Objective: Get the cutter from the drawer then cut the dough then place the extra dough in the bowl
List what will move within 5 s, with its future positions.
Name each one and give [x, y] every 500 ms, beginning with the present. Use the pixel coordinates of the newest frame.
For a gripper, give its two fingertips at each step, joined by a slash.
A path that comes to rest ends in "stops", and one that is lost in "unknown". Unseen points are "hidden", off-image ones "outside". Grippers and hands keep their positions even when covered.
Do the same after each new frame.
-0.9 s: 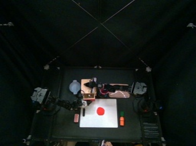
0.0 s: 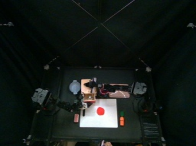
small metal dough cutter: [90, 98] [90, 98] [90, 98] [90, 98] [90, 98] [90, 98] hidden hidden hidden [89, 97] [95, 99]
left gripper: [92, 104]/[92, 103] [93, 107]/[93, 106] [90, 110]/[89, 109] [89, 109]/[89, 108] [85, 100]/[85, 99] [83, 97]/[83, 96] [83, 97]/[83, 96] [83, 97]/[83, 96] [83, 97]/[83, 96] [83, 97]/[83, 96] [84, 95]/[84, 94]
right gripper: [84, 84]/[84, 85] [84, 84]/[84, 85] [84, 84]/[84, 85] [83, 88]/[83, 89] [87, 94]/[87, 96] [88, 95]/[88, 99] [88, 95]/[88, 99] [88, 96]/[88, 98] [88, 97]/[88, 98] [88, 96]/[88, 97] [94, 97]/[94, 99]

